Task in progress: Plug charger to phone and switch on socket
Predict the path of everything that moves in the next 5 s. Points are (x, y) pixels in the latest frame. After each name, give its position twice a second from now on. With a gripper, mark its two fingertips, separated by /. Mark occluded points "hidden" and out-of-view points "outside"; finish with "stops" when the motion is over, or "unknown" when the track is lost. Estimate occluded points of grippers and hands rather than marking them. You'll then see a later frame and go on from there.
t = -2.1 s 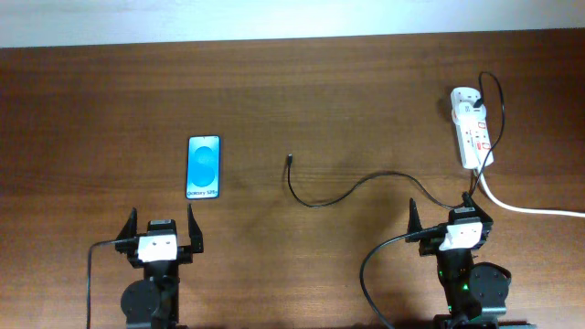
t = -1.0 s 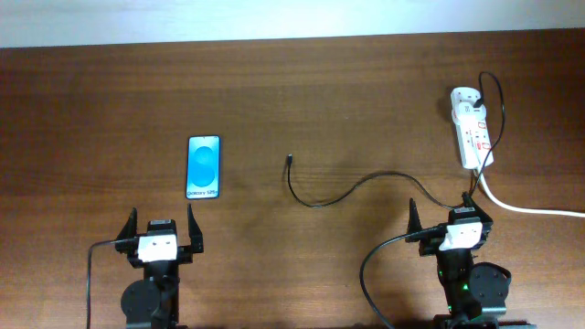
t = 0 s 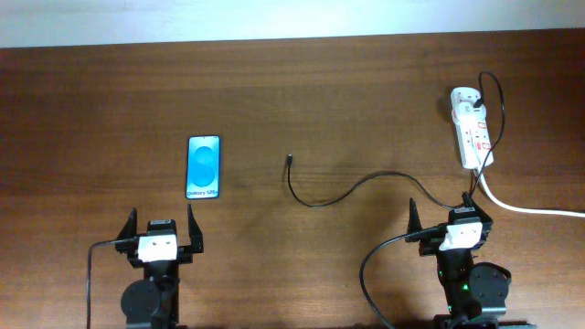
blue-screen smartphone: (203, 167) (203, 167) (203, 167) (203, 167) (203, 167) (203, 167) (203, 167) (203, 167) (203, 167) (208, 156) (213, 144)
robot's left gripper: (136, 211)/(187, 207) (136, 211)/(187, 207) (136, 211)/(187, 207) (139, 208)/(190, 205) (144, 191)/(197, 195) (151, 140)/(200, 146) (174, 139)/(215, 138) (182, 163)/(221, 162) (187, 167)/(222, 166) (189, 170)/(220, 168) (199, 143)/(229, 132)
robot's right gripper: (413, 200)/(462, 194) (413, 200)/(462, 194) (413, 200)/(462, 194) (410, 200)/(459, 192) (415, 186)/(467, 174) (412, 162)/(462, 149) (387, 158)/(427, 146) (386, 158)/(426, 146) (385, 158)/(424, 147) (382, 158)/(419, 149) (360, 138)/(390, 138)

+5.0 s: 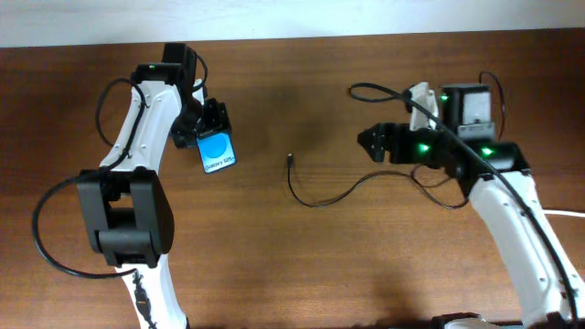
blue-screen smartphone: (213, 144) (221, 134) (227, 127) (230, 128) (233, 129) (233, 129) (233, 127) (233, 123) (212, 118) stops
robot's left gripper: (199, 143)/(229, 132) (212, 135)/(233, 112) (216, 132)/(236, 108) (222, 134)/(242, 111) (223, 137)/(243, 115) (223, 136)/(244, 114) (223, 135)/(244, 114) (222, 130)/(244, 112) (202, 126)/(221, 105) (199, 126)/(217, 103) (207, 130)/(226, 108)
robot's right gripper: (360, 138)/(390, 138) (318, 129)/(329, 131) (299, 160)/(313, 161) (299, 155)/(315, 155) (272, 142)/(308, 154) (272, 142)/(308, 154) (272, 142)/(308, 154) (269, 135)/(304, 145) (293, 166)/(305, 168) (283, 173)/(288, 174) (279, 162)/(279, 162)

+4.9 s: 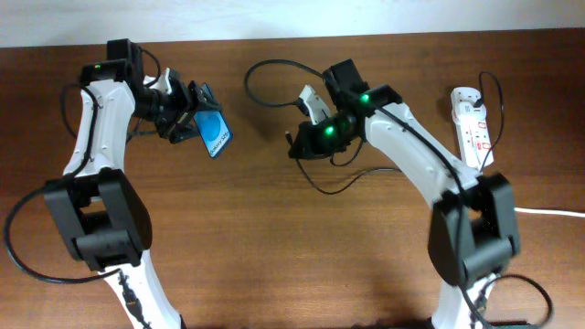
blue-screen smartphone: (211, 122) (219, 124) (228, 127) (231, 122) (233, 120) (236, 124) (252, 126) (263, 104) (263, 69) (262, 51) (262, 46)
robot's left gripper: (202, 131)/(220, 108) (216, 132)/(237, 111) (219, 134)/(241, 113) (227, 135)/(243, 107) (230, 137)/(240, 104) (231, 141)/(242, 109) (238, 134)/(246, 111) (253, 103)/(265, 85) (258, 64)/(262, 42) (258, 55)/(258, 37) (263, 42)/(262, 31)
robot's right gripper: (291, 155)/(291, 155) (261, 181)/(262, 180) (286, 161)/(288, 160) (269, 133)/(298, 136) (268, 128)/(295, 131) (241, 129)/(266, 129) (249, 130)/(249, 130) (286, 78)/(287, 78) (276, 61)/(276, 61) (268, 60)/(269, 60) (266, 52)/(266, 53)

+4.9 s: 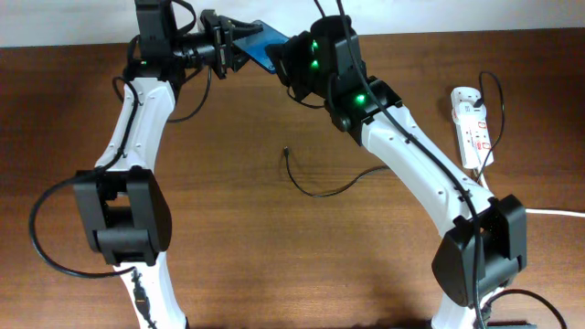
blue-screen smartphone: (262, 46) (261, 46) (257, 66) (228, 80) (230, 93) (221, 92) (217, 91) (227, 93) (239, 94) (249, 94) (258, 94)
black charger cable: (402, 169) (402, 169) (402, 169) (402, 169) (402, 169) (402, 169) (402, 169) (399, 169) (393, 168) (388, 168) (382, 168)
robot's left gripper: (262, 44)/(261, 28) (262, 35)/(262, 34) (257, 50)/(258, 49) (225, 65)/(225, 64) (232, 79)/(232, 78) (218, 78)/(218, 77) (217, 77)/(218, 76) (232, 78)/(232, 77) (264, 83)/(264, 82) (262, 80)/(262, 79) (262, 78)/(262, 77)
robot's right gripper: (267, 54)/(267, 54) (251, 63)/(257, 73) (264, 100)/(281, 105) (309, 132)/(322, 131) (297, 152)/(307, 153) (283, 153)/(291, 155) (284, 158)/(287, 159) (287, 128)/(288, 128) (297, 152)/(297, 152) (265, 153)/(266, 153) (262, 152)/(262, 152)

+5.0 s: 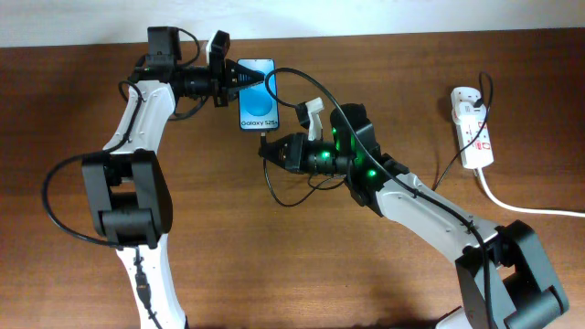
blue-screen smartphone: (258, 94) (261, 95) (264, 95) (264, 95) (265, 94) (265, 92) (265, 91) (268, 92) (271, 98) (269, 109) (268, 121)
robot's left gripper: (262, 78)/(262, 77) (265, 78)/(265, 77) (272, 79)/(272, 78) (271, 78)/(271, 77) (271, 77)/(271, 76) (271, 75)/(271, 74) (271, 74)/(271, 73) (278, 76)/(278, 75) (280, 76)/(280, 75) (280, 76)/(280, 75) (272, 105)/(273, 105)
robot's right gripper: (262, 152)/(262, 152) (261, 151)/(261, 151) (260, 151)/(261, 151) (263, 150)/(263, 150) (269, 147)/(269, 148) (265, 153)/(265, 153) (264, 151)/(265, 151) (267, 149)/(268, 149) (274, 144)/(274, 144) (303, 127)/(307, 131) (338, 134)/(350, 138)

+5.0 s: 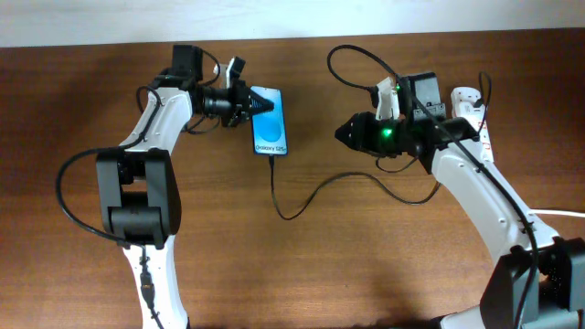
blue-screen smartphone: (268, 121) (260, 134) (253, 145) stops
robot's left gripper: (272, 105)/(273, 105) (257, 131)/(258, 130) (252, 135)/(260, 131) (230, 135)/(252, 127) (181, 85)/(216, 77) (174, 79)/(216, 70) stops
robot's right gripper: (338, 134)/(350, 138) (340, 136)/(353, 139) (340, 135)/(353, 138) (339, 136)/(355, 139) (441, 114)/(461, 124) (510, 127)/(523, 135) (484, 126)/(514, 136) (484, 127)/(515, 139) (484, 125)/(514, 138) (482, 123)/(511, 137) (481, 127)/(509, 142)

